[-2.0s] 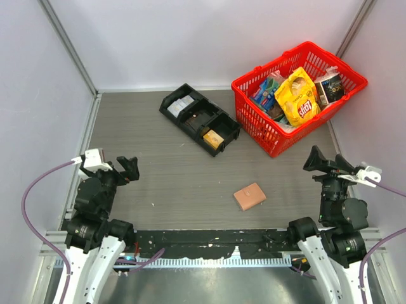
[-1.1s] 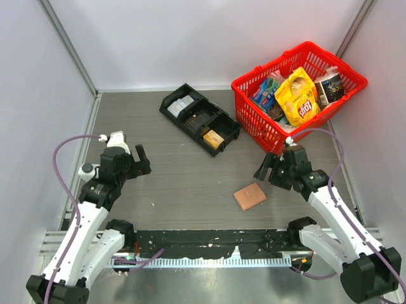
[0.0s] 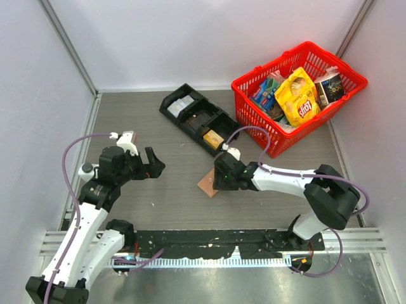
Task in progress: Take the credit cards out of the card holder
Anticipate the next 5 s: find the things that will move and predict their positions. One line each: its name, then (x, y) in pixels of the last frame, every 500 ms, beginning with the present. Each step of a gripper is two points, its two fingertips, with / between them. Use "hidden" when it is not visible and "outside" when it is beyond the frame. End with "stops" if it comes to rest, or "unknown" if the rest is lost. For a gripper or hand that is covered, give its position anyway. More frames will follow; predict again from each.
robot's left gripper: (145, 166)/(165, 165) (170, 170)/(189, 171) (187, 170)/(207, 174) (193, 175)/(212, 178) (194, 183)/(211, 184) (200, 185)/(210, 186) (200, 189)/(208, 187) (199, 175)/(211, 176) (205, 182)/(211, 184) (206, 182)/(212, 185) (207, 182)/(207, 182)
robot's right gripper: (214, 186)/(224, 186) (217, 174)/(236, 176) (219, 181)/(237, 187) (215, 181)/(232, 187) (213, 179)/(225, 184) (214, 181)/(223, 185) (218, 184)/(221, 185) (217, 184)/(217, 184) stops

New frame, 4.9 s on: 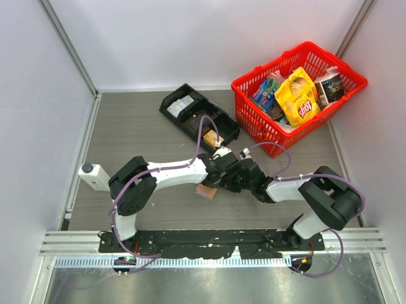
robot's left gripper: (207, 182)/(207, 182) (188, 174)/(188, 174) (188, 186)/(188, 186) (189, 174)/(206, 173) (195, 176)/(200, 177) (190, 188)/(190, 188) (187, 194)/(187, 194) (187, 194)/(187, 194) (183, 195)/(183, 195) (183, 192)/(183, 192) (186, 186)/(186, 186)
robot's right gripper: (216, 184)/(217, 184) (216, 184)/(216, 184) (214, 187)/(225, 188) (223, 187)/(237, 187) (224, 187)/(239, 187) (209, 185)/(224, 183) (194, 187)/(211, 182) (196, 190)/(212, 182) (201, 181)/(215, 175) (223, 185)/(226, 184) (220, 185)/(228, 185)

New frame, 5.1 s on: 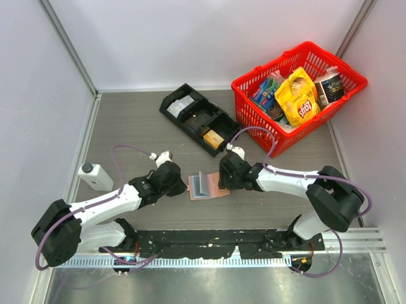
tan leather card holder: (208, 186) (208, 187) (204, 184) (203, 184) (199, 182) (193, 181) (191, 181) (188, 183) stops
robot's left gripper: (185, 186)/(185, 186) (186, 187)/(186, 187) (184, 184)/(184, 184) (205, 177)/(205, 177) (176, 178)/(176, 178) (165, 186)/(165, 186) (163, 184)/(163, 184) (155, 178)/(161, 176) (158, 180)/(166, 177) (174, 175)/(183, 171) (196, 173)/(204, 170)
robot's right gripper: (219, 185)/(229, 185) (199, 170)/(212, 167) (203, 184)/(216, 182) (216, 179)/(229, 179) (210, 181)/(219, 181) (203, 183)/(212, 183) (187, 179)/(195, 178) (168, 192)/(177, 190) (172, 194)/(188, 188) (203, 176)/(222, 173) (219, 178)/(237, 175)

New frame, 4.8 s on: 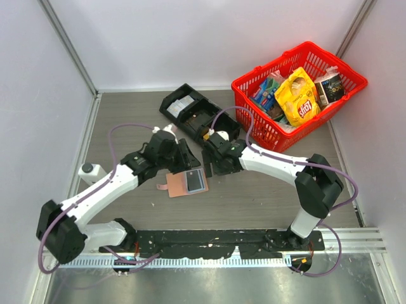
robot's left gripper: (191, 167)/(200, 163) (186, 179)/(193, 177) (177, 183)/(182, 181) (180, 180)/(183, 178) (183, 182)/(187, 180) (186, 180)/(190, 178) (190, 180)/(192, 179) stops
robot's right gripper: (210, 174)/(228, 171) (217, 175)/(234, 173) (197, 173)/(205, 172) (194, 177)/(197, 177) (196, 179)/(197, 179) (197, 178)/(197, 178) (198, 177)/(199, 177) (203, 176)/(205, 176) stops

